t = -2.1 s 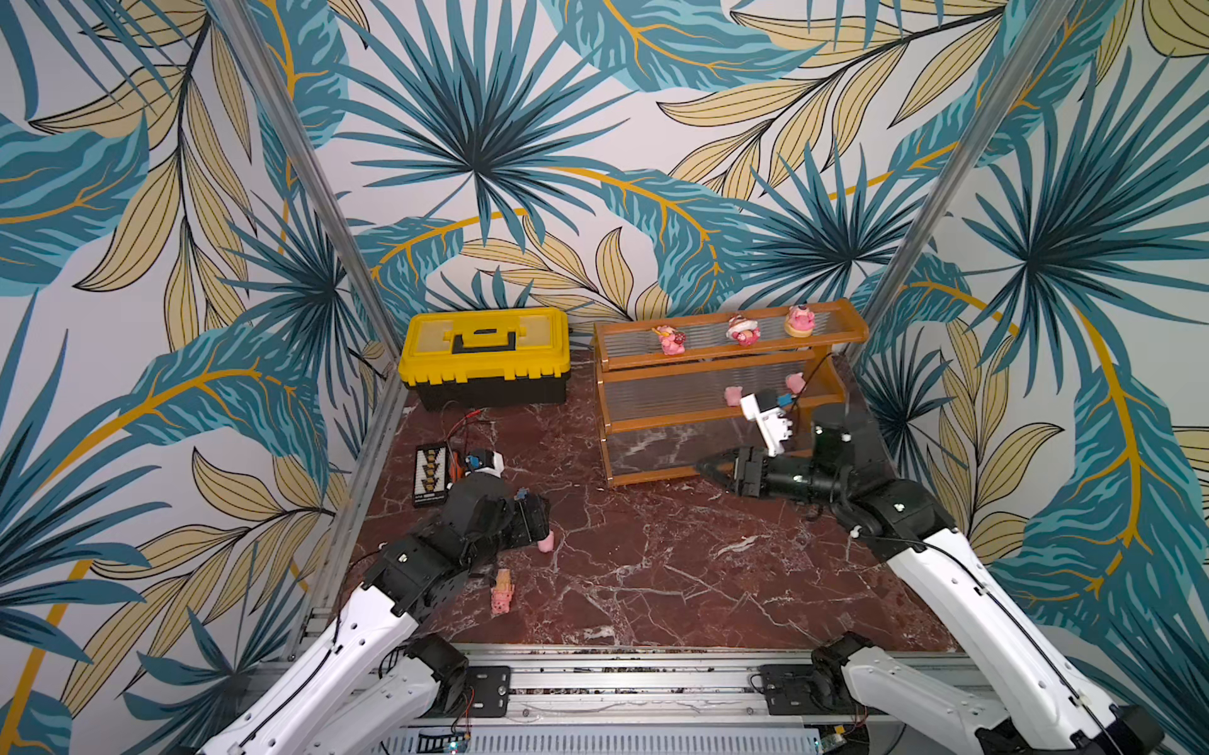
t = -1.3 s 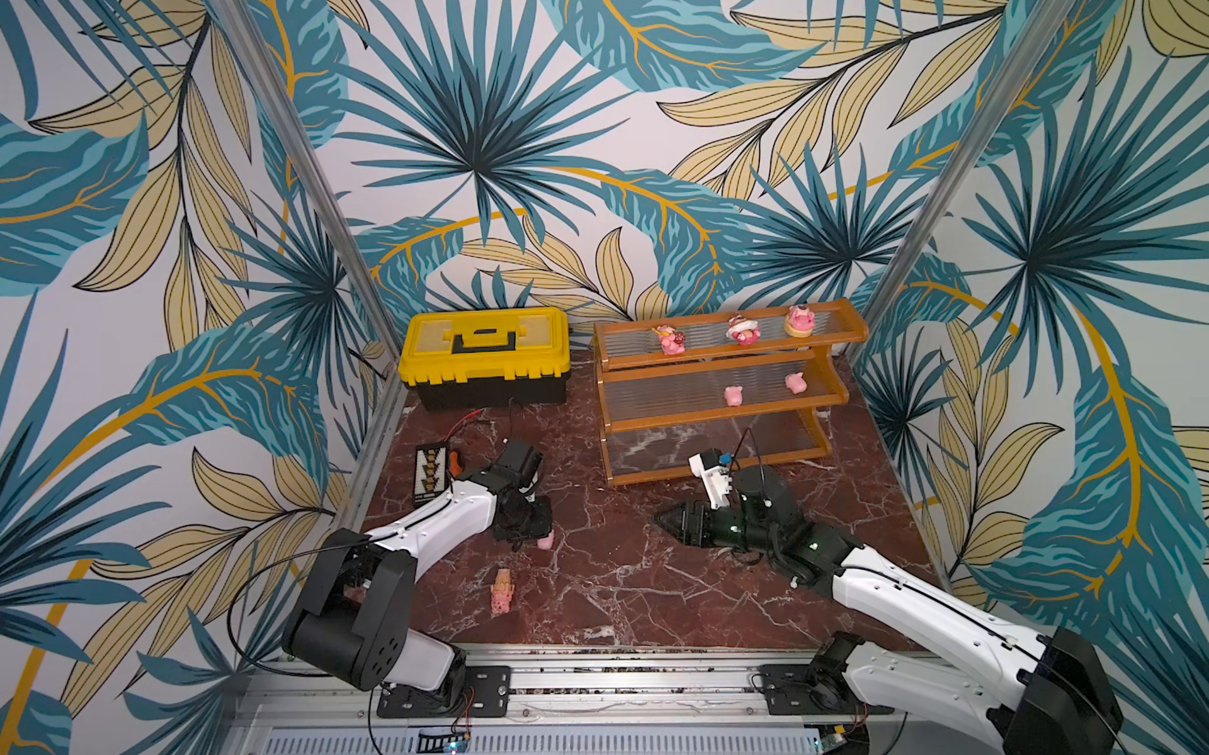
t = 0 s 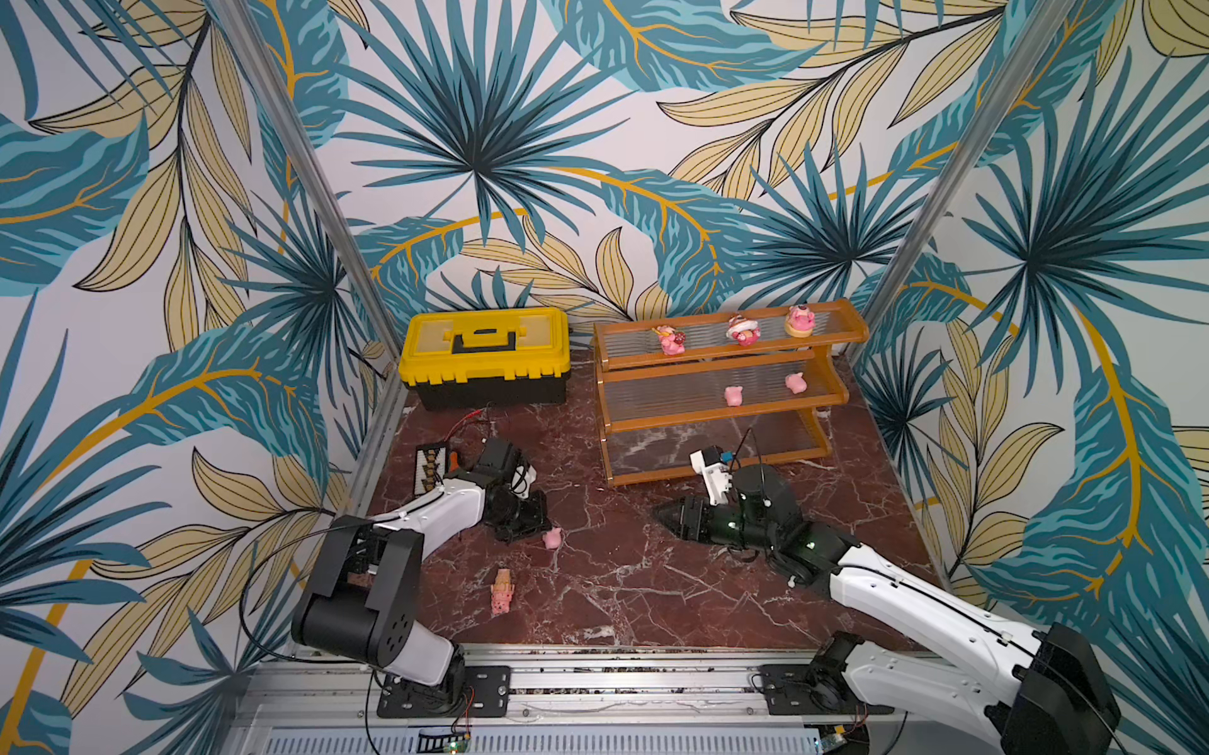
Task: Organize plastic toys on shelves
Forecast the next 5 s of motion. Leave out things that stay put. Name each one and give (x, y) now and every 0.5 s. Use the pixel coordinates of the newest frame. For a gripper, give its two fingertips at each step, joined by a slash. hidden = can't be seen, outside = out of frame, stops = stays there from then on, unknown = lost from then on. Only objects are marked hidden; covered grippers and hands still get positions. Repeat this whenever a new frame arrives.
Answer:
small pink pig toy: (552, 538) (561, 502) (580, 502) (589, 500) (589, 498) (586, 502) (587, 502) (514, 555) hidden hidden hidden
robot's left gripper: (549, 529)/(551, 529) (551, 497)/(552, 496) (575, 496)/(576, 494) (576, 497)/(577, 496) (578, 496)/(579, 495) (576, 498)/(577, 497) (572, 500)/(582, 492) (540, 467)/(562, 446) (509, 562)/(539, 551) (513, 551)/(533, 548) (518, 562)/(524, 561)
robot's right gripper: (652, 512)/(664, 513) (642, 509)/(653, 504) (612, 509)/(622, 485) (596, 517)/(606, 499) (587, 505)/(597, 491) (588, 506)/(595, 497) (592, 503)/(592, 503) (631, 483)/(631, 483) (614, 524)/(623, 515) stops

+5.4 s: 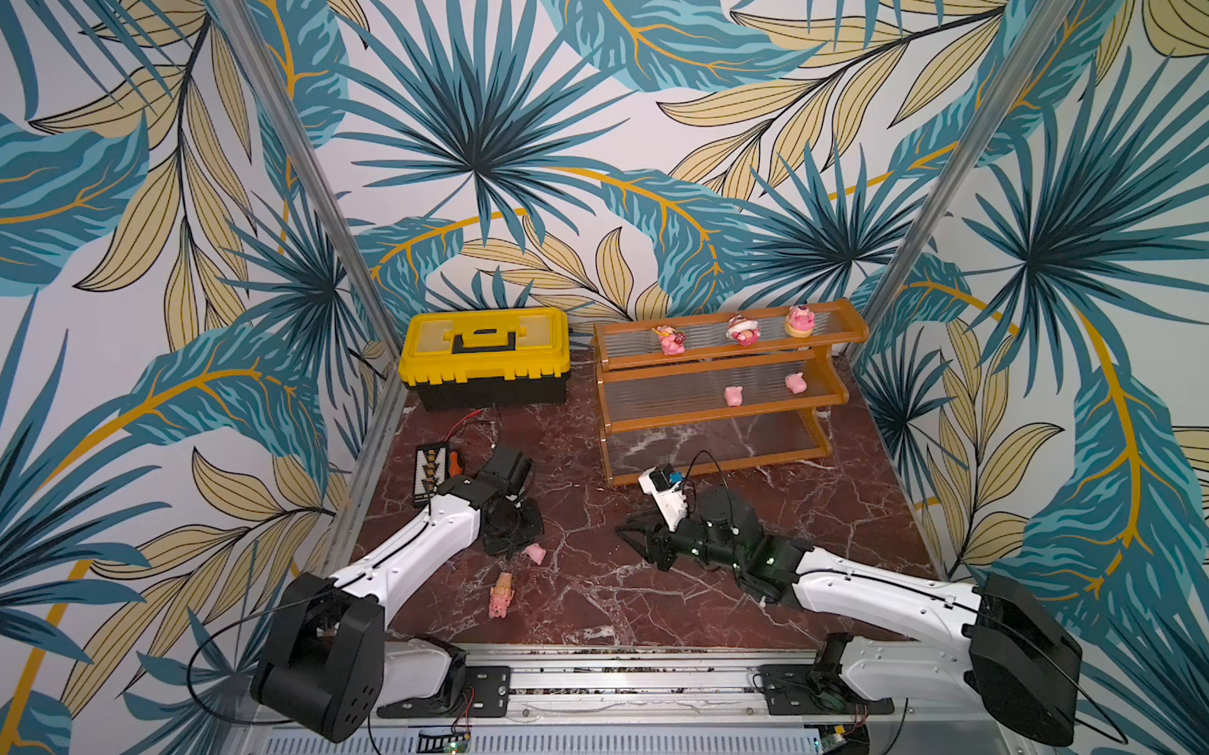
small pink pig toy: (535, 553) (562, 544) (578, 542) hidden hidden (656, 472) (659, 438) (657, 399) stops
robot's left gripper: (531, 541)/(533, 540) (570, 537)/(571, 535) (577, 537)/(578, 535) (576, 532)/(577, 531) (574, 532)/(583, 507) (540, 481)/(552, 451) (522, 487)/(537, 463) (517, 487)/(533, 463) (515, 486)/(531, 463) (513, 487)/(529, 464) (507, 515)/(532, 497)
robot's right gripper: (616, 530)/(626, 519) (586, 562)/(590, 529) (589, 555)/(589, 534) (588, 537)/(589, 530) (592, 522)/(593, 521) (659, 487)/(660, 487) (664, 449)/(664, 449) (659, 405)/(659, 406) (654, 411)/(654, 411) (653, 402)/(653, 418) (678, 421)/(684, 445)

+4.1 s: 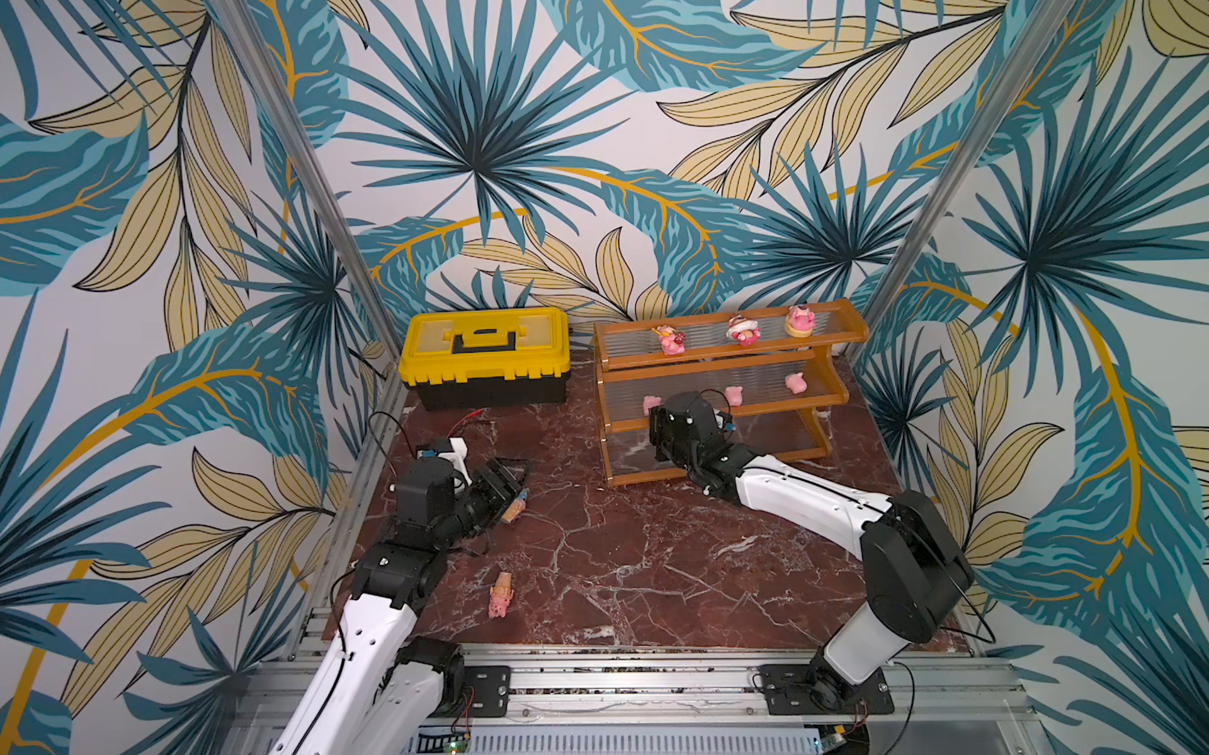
pink ice cream cone toy: (501, 595) (501, 595) (501, 595) (501, 595) (507, 596) (550, 570) (610, 530) (616, 536) (612, 537) (625, 530) (709, 497)
robot's left gripper: (514, 486)/(530, 463) (512, 487)/(529, 464) (502, 541)/(531, 525) (482, 578)/(515, 570) (496, 614)/(519, 606) (547, 583)/(564, 582) (601, 533)/(606, 550) (614, 532)/(611, 551) (612, 535)/(610, 555) (612, 528)/(611, 557) (570, 452)/(602, 496)
robot's right gripper: (653, 410)/(653, 413) (656, 399)/(656, 421) (691, 445)/(701, 463) (682, 500)/(701, 497) (682, 494)/(700, 491) (685, 499)/(704, 493) (677, 524)/(692, 492) (635, 551)/(636, 517) (619, 540)/(620, 516) (621, 528)/(622, 519) (724, 492)/(730, 492)

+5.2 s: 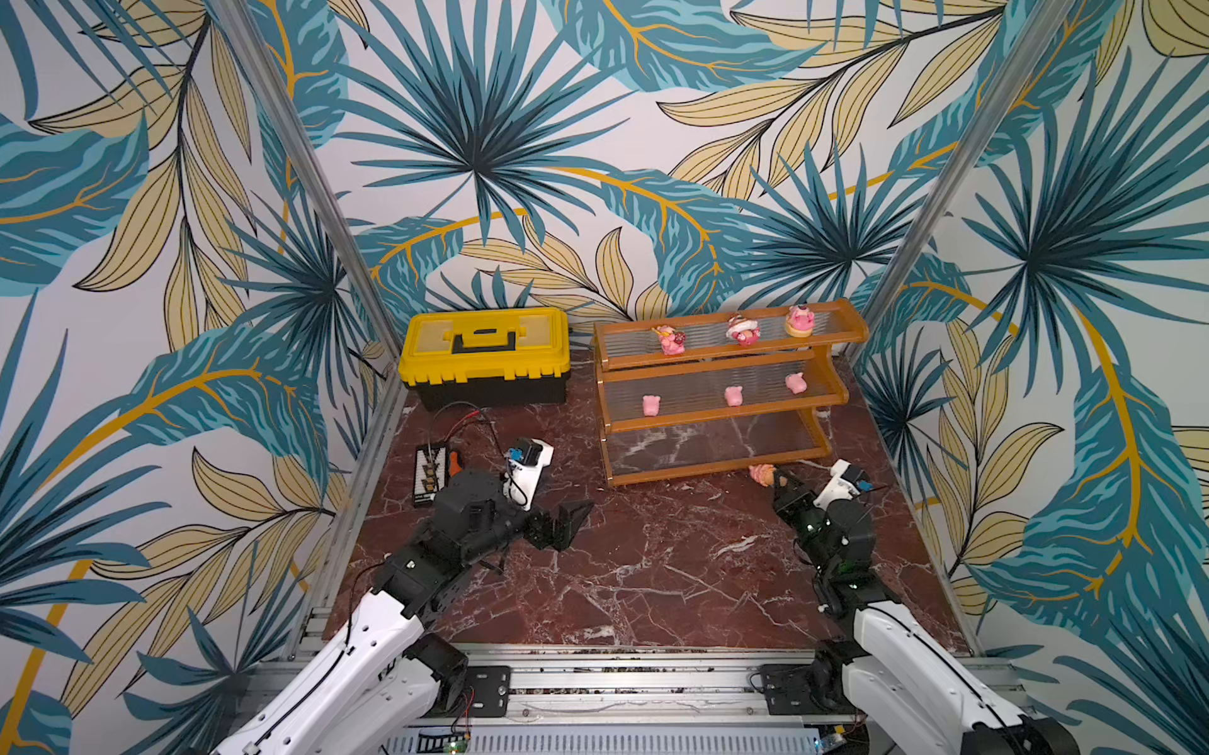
pink ice cream cone toy: (765, 476) (790, 447) (794, 439) stops
purple-topped ice cream cone toy: hidden (514, 508) (514, 508) (514, 508) (514, 508) (514, 508) (514, 508) (532, 494) (561, 470) (591, 446) (603, 436)
robot's left gripper: (552, 477)/(592, 501) (530, 472)/(572, 492) (526, 475)/(568, 494) (524, 475)/(566, 493) (506, 482)/(549, 484) (498, 485)/(532, 483) (504, 500)/(529, 508) (513, 505)/(528, 508) (551, 448)/(560, 439) (592, 433)/(594, 422) (602, 428)/(603, 417)
robot's right gripper: (777, 472)/(781, 476) (810, 452)/(811, 458) (811, 436)/(810, 444) (802, 434)/(799, 451) (801, 460)/(800, 489) (740, 488)/(754, 498) (739, 487)/(754, 494) (736, 480)/(750, 486) (647, 511)/(662, 502) (599, 481)/(614, 472) (602, 456)/(611, 453)

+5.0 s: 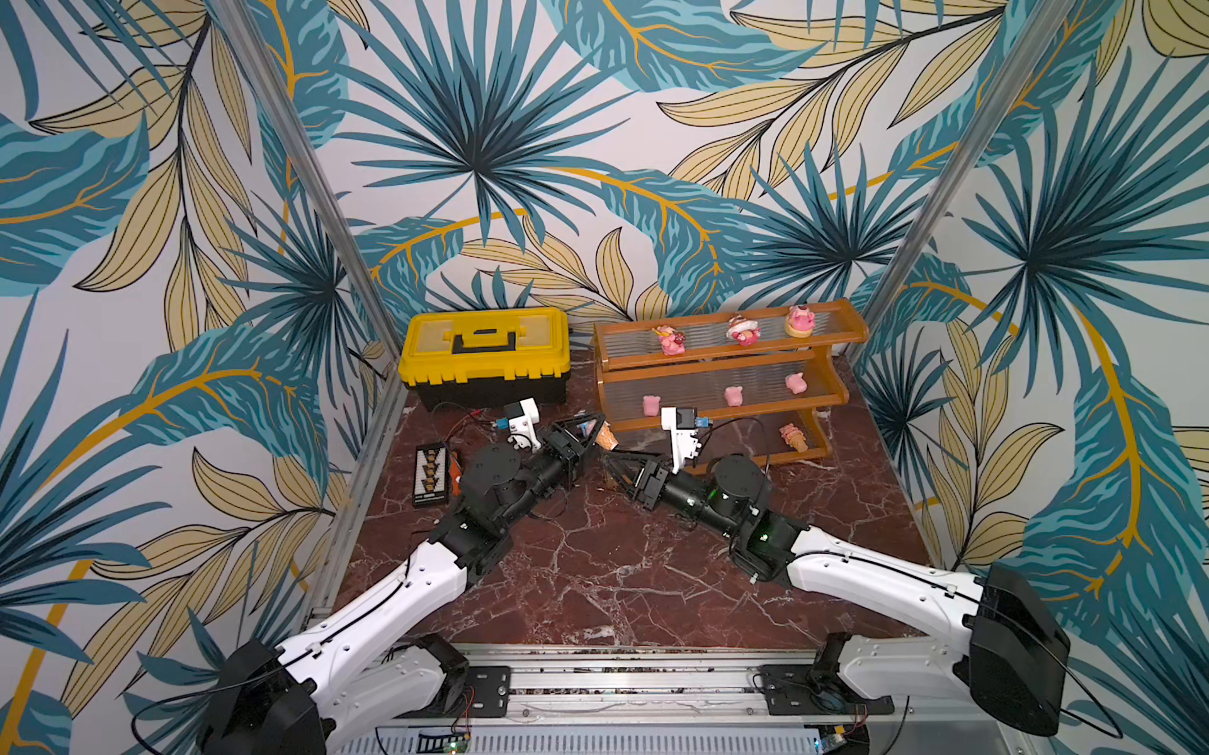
purple-topped ice cream cone toy: (603, 436) (612, 432) (620, 438) (683, 442) (733, 442) stops
red-topped ice cream cone toy: hidden hidden hidden hidden (474, 495) hidden hidden (474, 495) (474, 495) (505, 486) (572, 494)
robot's left gripper: (602, 428)/(603, 417) (615, 433)/(616, 421) (617, 439)/(617, 413) (517, 483)/(536, 458) (495, 507)/(525, 487) (474, 497)/(512, 482) (458, 495)/(501, 489) (459, 484)/(490, 487) (470, 493)/(491, 501) (487, 492)/(503, 497) (582, 498)/(587, 515)
robot's right gripper: (602, 456)/(611, 453) (613, 444)/(621, 443) (620, 447)/(625, 445) (743, 477)/(751, 479) (729, 446)/(736, 448) (734, 446)/(746, 451) (755, 439)/(776, 447) (739, 486)/(753, 491) (739, 486)/(752, 493) (738, 480)/(750, 485) (699, 514)/(716, 465)

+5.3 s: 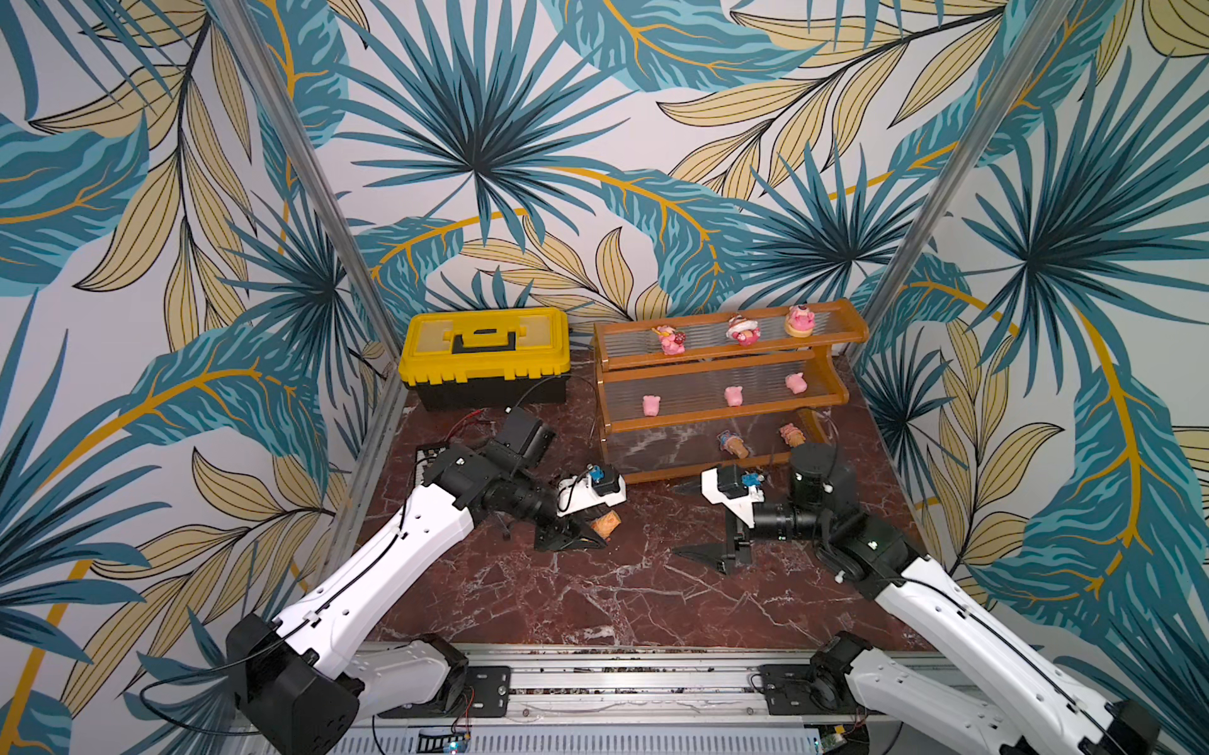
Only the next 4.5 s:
red-topped ice cream cone toy: (603, 525) (612, 532) (622, 540) (619, 540) (635, 527) (662, 488) (657, 457) stops
robot's left gripper: (604, 523)/(605, 544) (625, 536)/(622, 559) (626, 536)/(623, 559) (626, 537)/(622, 560) (597, 480)/(610, 541) (507, 491)/(551, 491) (491, 488)/(534, 483) (485, 491)/(529, 484) (483, 490)/(526, 483) (433, 498)/(480, 476)
robot's right gripper: (673, 548)/(674, 490) (642, 556)/(636, 520) (631, 549)/(628, 528) (631, 548)/(629, 536) (640, 539)/(642, 529) (671, 488)/(679, 487) (656, 463)/(664, 465) (653, 464)/(665, 468) (663, 471)/(683, 476) (780, 449)/(830, 464)

